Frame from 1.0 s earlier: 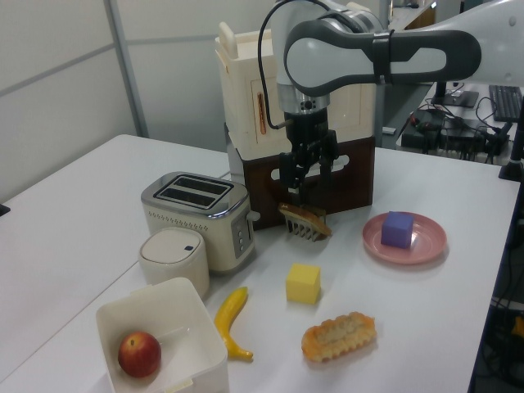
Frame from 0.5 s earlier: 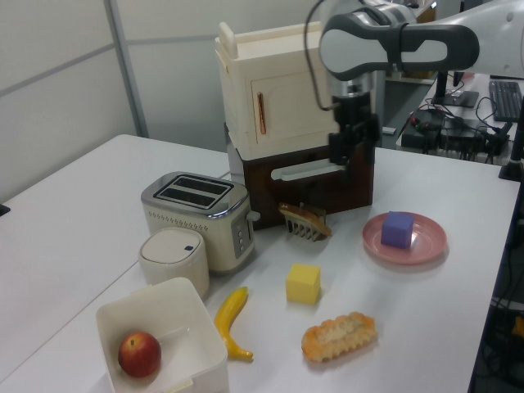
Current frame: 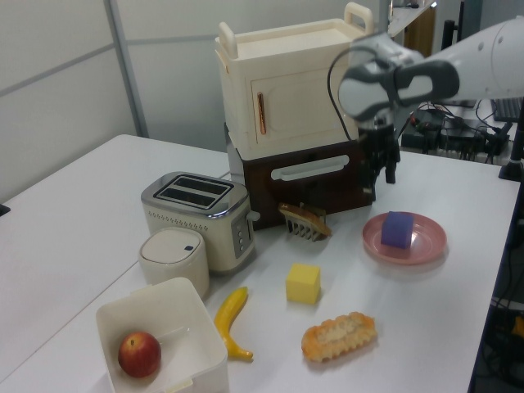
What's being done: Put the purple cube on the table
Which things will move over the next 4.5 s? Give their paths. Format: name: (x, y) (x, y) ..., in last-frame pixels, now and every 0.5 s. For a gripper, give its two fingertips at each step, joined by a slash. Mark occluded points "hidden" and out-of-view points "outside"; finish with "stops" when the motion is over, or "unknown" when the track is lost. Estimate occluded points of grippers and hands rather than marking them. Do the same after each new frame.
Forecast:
purple cube: (397, 229) (397, 230) (396, 230) (396, 232) (396, 232) (396, 231) (387, 227) (358, 258) (334, 277) (328, 282)
gripper: (390, 185)/(372, 201) (396, 214)/(383, 234) (394, 218)/(386, 239) (391, 206)/(382, 227) (399, 198)/(392, 217) (399, 217)/(395, 237) (385, 216)/(383, 229) (354, 251)/(350, 267) (328, 266)/(318, 288) (312, 243)/(295, 269)

